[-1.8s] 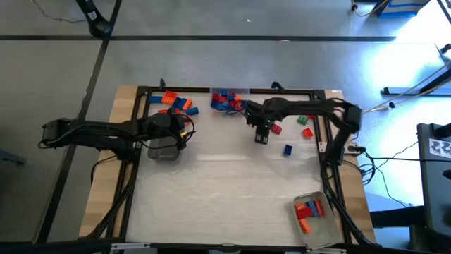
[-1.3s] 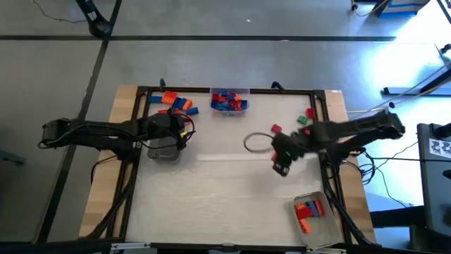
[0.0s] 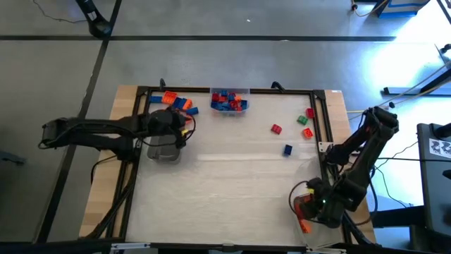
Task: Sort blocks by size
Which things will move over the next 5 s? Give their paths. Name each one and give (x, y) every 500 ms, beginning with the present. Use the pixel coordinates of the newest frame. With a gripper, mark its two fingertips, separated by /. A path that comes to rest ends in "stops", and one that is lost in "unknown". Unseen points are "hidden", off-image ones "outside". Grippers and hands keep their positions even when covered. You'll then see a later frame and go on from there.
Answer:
long blue block: (192, 111) (192, 111) (192, 111) hidden hidden (208, 124) (217, 131) (221, 132) (222, 132) (223, 131) (247, 149)
robot's left gripper: (191, 120)/(194, 130) (183, 110)/(187, 119) (191, 103)/(195, 112) (192, 110)/(195, 118) (195, 113)/(195, 116) (205, 119)/(206, 123) (222, 129)/(221, 134) (223, 130)/(222, 135) (224, 130)/(223, 134) (220, 123)/(219, 133) (185, 111)/(186, 120)
robot's right gripper: (306, 210)/(317, 206) (272, 148)/(281, 139) (268, 113)/(279, 107) (263, 115)/(273, 109) (252, 131)/(261, 124) (239, 133)/(245, 124) (219, 137)/(223, 124) (217, 138)/(219, 125) (216, 136)/(217, 130) (216, 135)/(217, 130) (247, 154)/(248, 149)

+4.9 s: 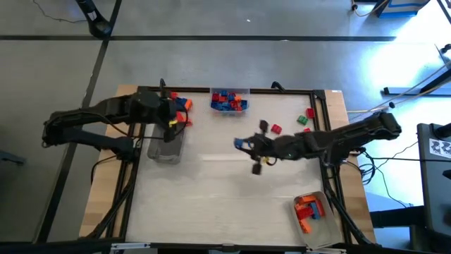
long blue block: (239, 143) (280, 172) (302, 196) (306, 204) (308, 205) (311, 206) (312, 210) (311, 216) stops
long orange block: (187, 104) (187, 104) (187, 104) (187, 104) (187, 104) (188, 104) (190, 104) (192, 105) (196, 111) (205, 123) (213, 135)
robot's left gripper: (189, 111)/(190, 122) (188, 113)/(189, 122) (187, 113)/(189, 123) (186, 111)/(188, 120) (186, 98)/(191, 104) (184, 98)/(189, 103) (187, 104)/(192, 109) (190, 105)/(192, 108) (191, 103)/(193, 106) (207, 121)/(207, 125) (217, 138)/(216, 142)
robot's right gripper: (237, 147)/(238, 142) (285, 183)/(287, 180) (303, 211)/(307, 209) (306, 215)/(309, 213) (306, 213)/(311, 211) (311, 221)/(320, 217) (313, 217)/(322, 213) (313, 217)/(322, 213) (300, 207)/(307, 202) (274, 166)/(280, 159) (237, 155)/(243, 145)

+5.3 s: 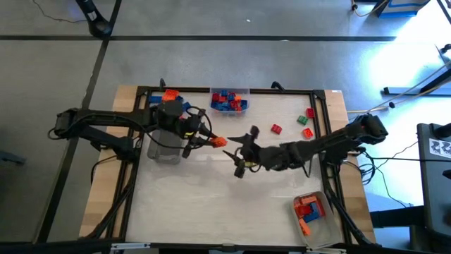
long orange block: (218, 142) (218, 142) (218, 142) (233, 147) (266, 173) (297, 196) (307, 202) stops
robot's left gripper: (217, 140)/(216, 144) (217, 140)/(216, 144) (217, 140)/(215, 145) (211, 131)/(209, 140) (199, 127)/(198, 135) (198, 126)/(197, 134) (198, 126)/(197, 134) (198, 126)/(197, 134) (198, 126)/(197, 134) (192, 108)/(195, 117) (174, 91)/(180, 96)
robot's right gripper: (223, 151)/(228, 139) (216, 150)/(220, 138) (217, 145)/(218, 140) (227, 146)/(229, 141) (267, 173)/(268, 169) (302, 202)/(305, 200) (319, 207)/(324, 205) (325, 212)/(337, 206) (283, 186)/(291, 178) (264, 152)/(272, 142) (259, 126)/(269, 118)

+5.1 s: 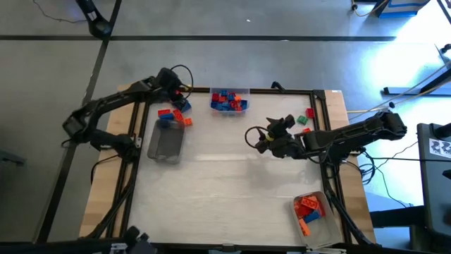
long blue block: (185, 107) (185, 107) hidden (197, 117) (198, 120) (203, 123) stops
robot's left gripper: (176, 92)/(181, 97) (183, 99)/(188, 104) (195, 108)/(199, 113) (196, 109)/(197, 117) (197, 114)/(197, 122) (206, 122)/(205, 129) (211, 124)/(210, 133) (205, 116)/(205, 126) (201, 122)/(199, 132) (204, 115)/(202, 125) (204, 118)/(203, 127)
robot's right gripper: (257, 127)/(266, 119) (252, 132)/(261, 123) (250, 133)/(259, 124) (250, 134)/(258, 124) (247, 134)/(256, 124) stops

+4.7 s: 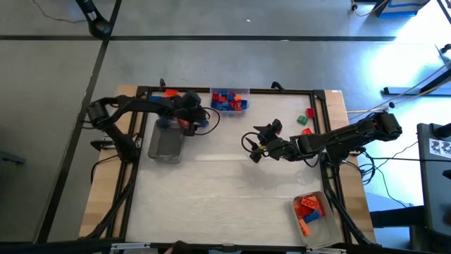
long blue block: (202, 123) (202, 123) (204, 125) (207, 127) (210, 131) (214, 135) (215, 139) (215, 142) (219, 145) (241, 153) (262, 161)
robot's left gripper: (204, 116)/(202, 126) (202, 121)/(202, 128) (201, 124)/(201, 129) (210, 126)/(209, 132) (216, 134)/(215, 140) (217, 137)/(216, 143) (218, 140)/(217, 147) (218, 141)/(217, 148) (218, 142)/(217, 149) (212, 135)/(210, 146) (199, 125)/(198, 135)
robot's right gripper: (246, 137)/(254, 127) (245, 135)/(253, 125) (244, 138)/(252, 127) (244, 138)/(251, 127) (244, 139)/(250, 128) (238, 144)/(243, 132) (223, 150)/(226, 137) (210, 149)/(213, 134) (211, 145)/(212, 138) (217, 142)/(219, 135) (252, 159)/(254, 152)

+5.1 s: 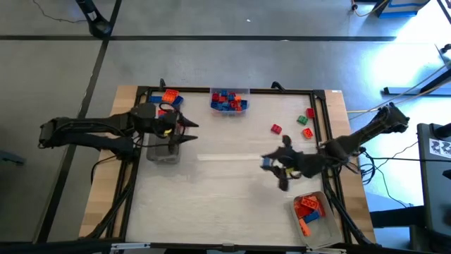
long blue block: (266, 162) (292, 181) (312, 201) (320, 212) stops
small orange block: hidden (185, 123) (185, 123) (185, 123) (185, 123) (185, 123) hidden hidden hidden (215, 135) (216, 140)
robot's left gripper: (199, 127)/(198, 137) (193, 130)/(190, 140) (192, 126)/(192, 136) (192, 122)/(192, 131) (186, 103)/(191, 110) (187, 111)/(189, 119) (186, 118)/(187, 126) (186, 121)/(186, 126) (200, 113)/(201, 118) (218, 133)/(217, 139) (219, 146)/(218, 153)
robot's right gripper: (261, 166)/(262, 158) (286, 184)/(287, 178) (305, 201)/(310, 198) (314, 212)/(326, 206) (282, 163)/(289, 153) (274, 138)/(284, 128) (270, 142)/(279, 132) (269, 145)/(278, 135) (264, 141)/(274, 131) (245, 148)/(252, 137) (226, 155)/(230, 141)

